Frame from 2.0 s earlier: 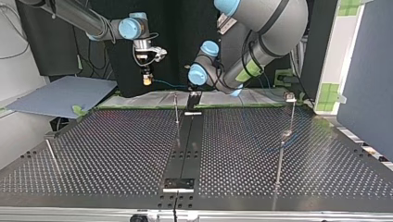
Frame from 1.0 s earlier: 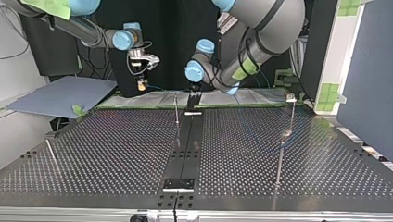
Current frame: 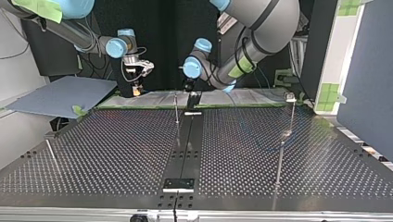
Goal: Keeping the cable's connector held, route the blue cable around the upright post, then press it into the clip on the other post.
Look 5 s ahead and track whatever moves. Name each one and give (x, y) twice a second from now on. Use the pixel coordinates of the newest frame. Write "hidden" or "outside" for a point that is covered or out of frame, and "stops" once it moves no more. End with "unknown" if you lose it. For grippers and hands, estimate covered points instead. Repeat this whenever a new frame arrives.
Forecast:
blue cable: (223, 93) (219, 87) (215, 84) (213, 82) (212, 80) (210, 78) (209, 76) (209, 77) stops
robot's left gripper: (184, 92) (184, 92) (184, 90) (183, 91) (182, 96) (182, 93) (180, 101) (180, 106) (186, 111) (184, 107) (187, 110)
robot's right gripper: (138, 91) (138, 91) (139, 91) (139, 92) (139, 93) (139, 96) (139, 97) (139, 98) (138, 100) (137, 100) (133, 105)

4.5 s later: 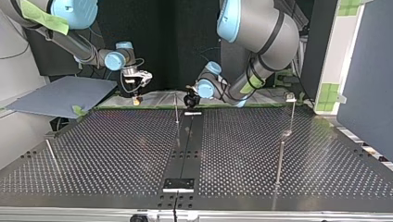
robot's left gripper: (184, 107) (187, 110) (192, 112) (194, 106) (188, 102) (189, 99) (189, 88) (179, 89) (178, 88) (178, 88) (184, 89)
robot's right gripper: (137, 100) (133, 105) stops

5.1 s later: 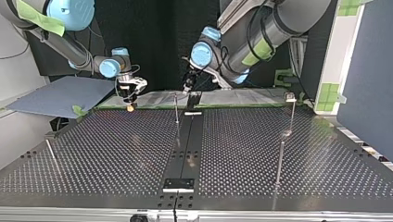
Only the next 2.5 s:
robot's left gripper: (184, 89) (189, 89) (194, 84) (202, 72) (205, 68) (205, 68)

